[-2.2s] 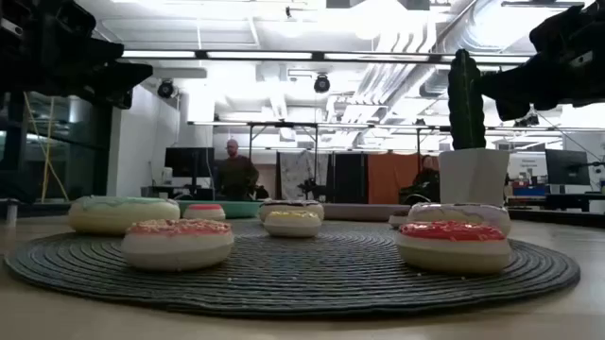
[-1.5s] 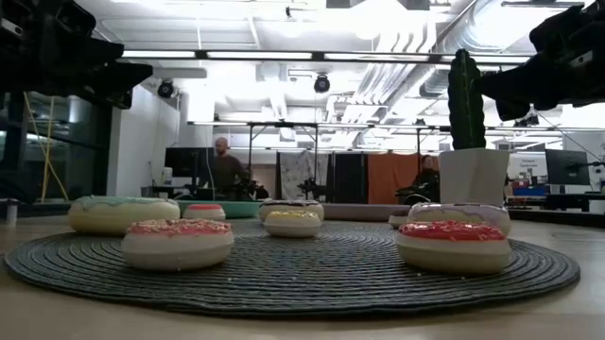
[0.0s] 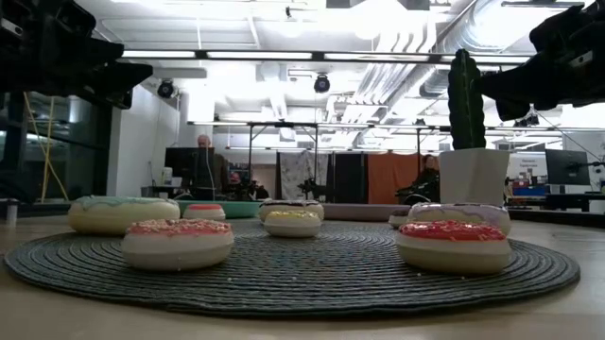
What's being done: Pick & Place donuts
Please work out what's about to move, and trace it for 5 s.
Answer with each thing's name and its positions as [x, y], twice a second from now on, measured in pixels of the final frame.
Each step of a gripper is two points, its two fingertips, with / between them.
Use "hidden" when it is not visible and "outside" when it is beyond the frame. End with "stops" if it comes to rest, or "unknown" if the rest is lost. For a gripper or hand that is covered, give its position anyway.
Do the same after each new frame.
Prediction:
robot's left gripper: [153, 75]/[126, 57] [152, 74]/[126, 56] [160, 62]/[146, 29] [163, 52]/[158, 19] [171, 44]/[175, 17] [179, 72]/[192, 54] [181, 104]/[200, 91] [182, 131]/[204, 122] [179, 146]/[203, 138] [192, 134]/[210, 125] [210, 134]/[218, 128]

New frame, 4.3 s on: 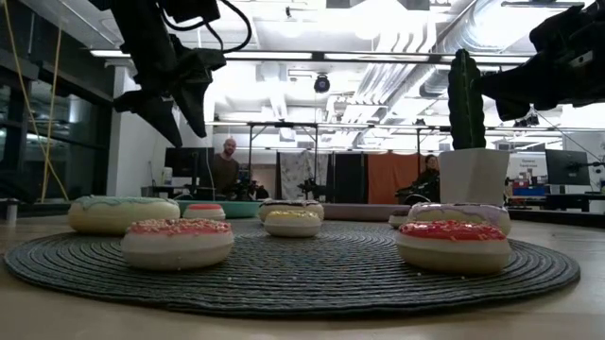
robot's left gripper: [181, 146]/[202, 138] [215, 126]/[227, 119] [207, 139]/[217, 134] [185, 144]/[225, 136] [171, 192]/[210, 196] [190, 212]/[235, 216] [182, 210]/[225, 216] [187, 210]/[230, 216] [196, 212]/[240, 216] stops

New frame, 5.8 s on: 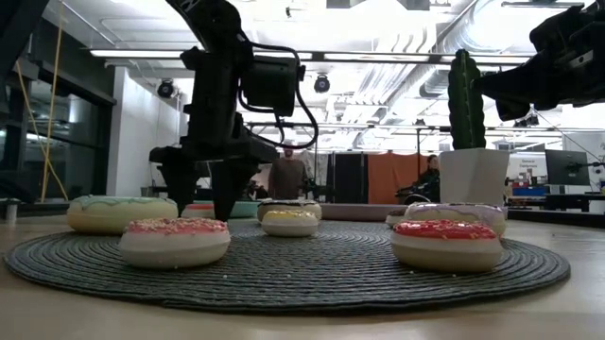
small pink donut: [201, 214] [198, 214] [195, 214] [197, 209] [216, 175] [238, 136] [220, 146] [222, 169] [225, 189] [228, 195] [228, 201]
robot's left gripper: [184, 221]/[217, 226] [187, 222]/[211, 226] [181, 223]/[204, 225] [183, 223]/[202, 225] [209, 177]/[226, 180] [232, 140]/[249, 141] [209, 150]/[227, 151] [209, 167]/[227, 168] [212, 190]/[230, 194] [216, 194]/[234, 197] [216, 207]/[235, 210]

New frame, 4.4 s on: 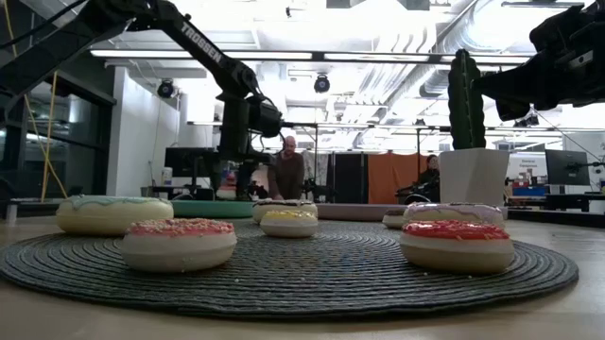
robot's left gripper: [215, 194]/[233, 197] [215, 207]/[234, 209] [218, 208]/[236, 210] [215, 206]/[243, 209] [253, 169]/[276, 161] [264, 149]/[282, 135] [274, 112]/[315, 96] [253, 72]/[319, 53] [272, 141]/[333, 130] [258, 202]/[325, 193] [266, 204]/[330, 193]

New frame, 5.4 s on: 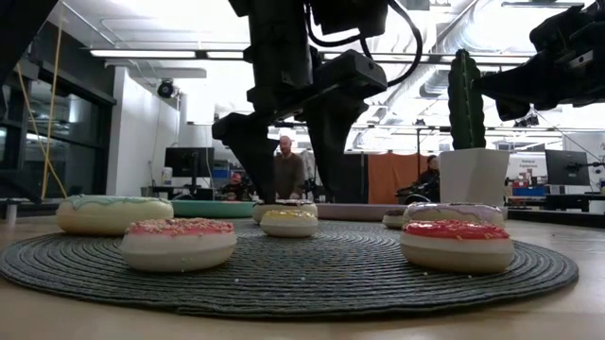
small yellow donut: [289, 224] [289, 224] [274, 224] [265, 224] [257, 225] [250, 225] [238, 222] [235, 210] [234, 196] [234, 182] [258, 145]
round dark placemat: [286, 267] [286, 267] [271, 270] [268, 273] stops
robot's left gripper: [270, 203]/[326, 194] [274, 225]/[327, 223] [259, 234]/[311, 233] [257, 233]/[294, 234] [251, 233]/[286, 233] [240, 232]/[273, 233] [236, 231]/[269, 232] [244, 211]/[272, 211] [244, 211]/[268, 212] [228, 198]/[251, 198] [254, 142]/[272, 140]

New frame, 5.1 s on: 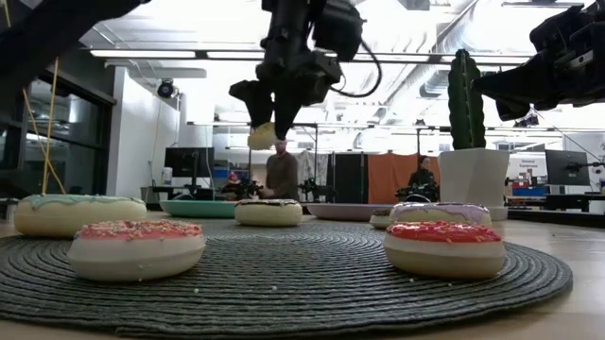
small yellow donut: [264, 136] [251, 150] [216, 169] [205, 192] hidden hidden hidden hidden hidden hidden hidden
robot's left gripper: [258, 143]/[275, 141] [242, 154]/[259, 154] [206, 170]/[222, 172] [195, 196]/[211, 197] [195, 199]/[211, 200] [187, 198]/[212, 202] [191, 191]/[216, 194] [227, 153]/[248, 152] [261, 124]/[282, 119] [302, 105]/[324, 98] [320, 107]/[364, 91]

